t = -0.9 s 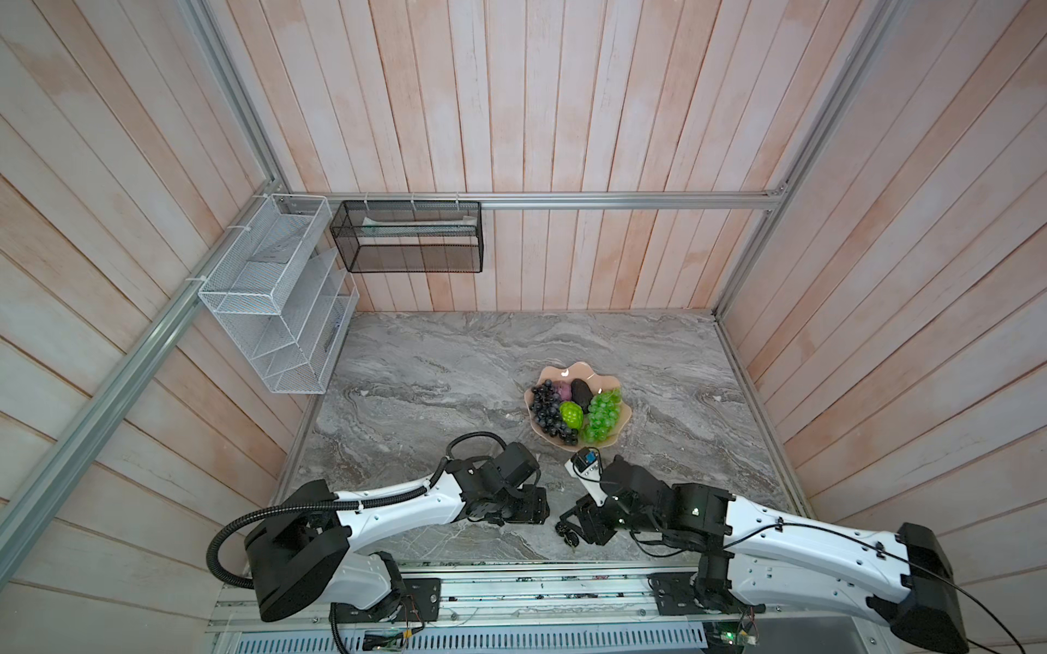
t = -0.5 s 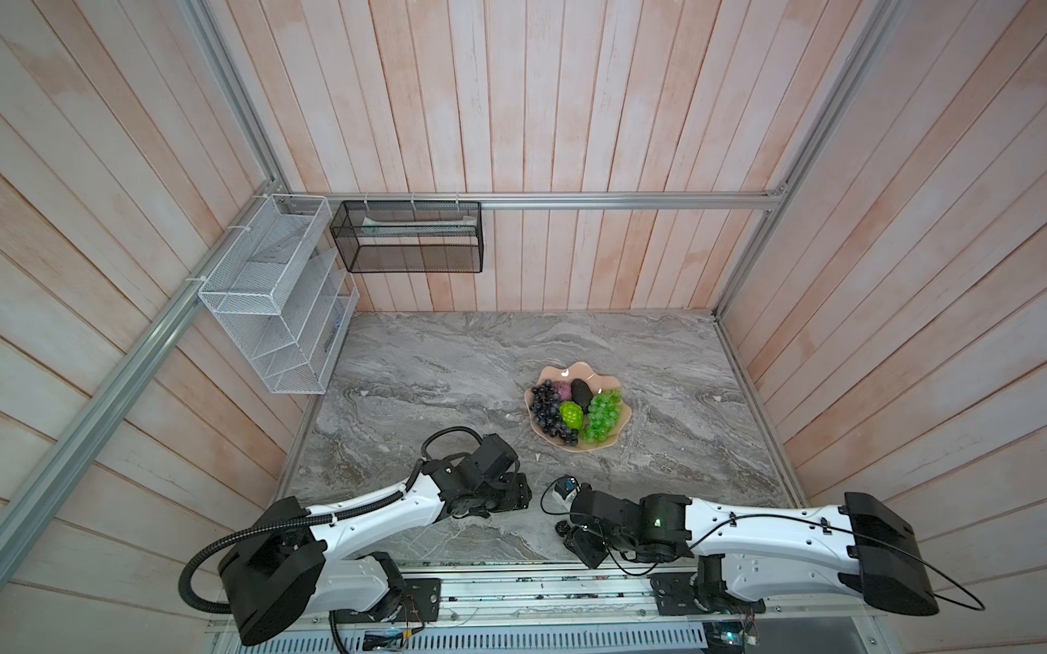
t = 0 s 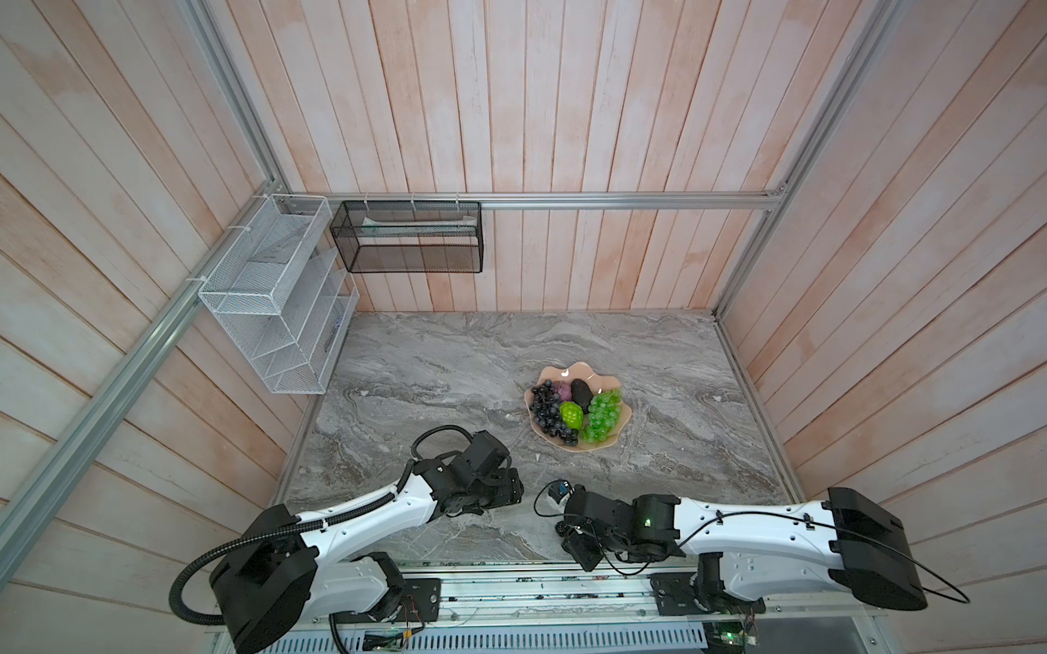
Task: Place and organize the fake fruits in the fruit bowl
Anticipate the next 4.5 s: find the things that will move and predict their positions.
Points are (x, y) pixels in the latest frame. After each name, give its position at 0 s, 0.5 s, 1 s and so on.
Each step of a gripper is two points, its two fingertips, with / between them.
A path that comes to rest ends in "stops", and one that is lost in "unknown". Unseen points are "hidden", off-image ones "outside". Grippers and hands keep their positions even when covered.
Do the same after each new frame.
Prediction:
small dark grape bunch: (568, 531) (564, 533) (573, 459) (593, 414) (583, 428) stops
robot's left gripper: (492, 496)/(522, 490) (492, 495)/(522, 489) (485, 493)/(515, 487) (482, 491)/(513, 484) (481, 492)/(512, 486) (482, 488)/(513, 483) (467, 449)/(503, 440) (388, 402)/(429, 396) (378, 406)/(418, 399) (379, 398)/(418, 392)
robot's right gripper: (563, 547)/(570, 539) (568, 544)/(568, 544) (579, 454)/(579, 454) (587, 416)/(587, 416) (583, 436)/(583, 436) (584, 426)/(591, 425) (593, 386)/(616, 380) (665, 369)/(706, 369) (666, 392)/(705, 392) (664, 396)/(702, 396)

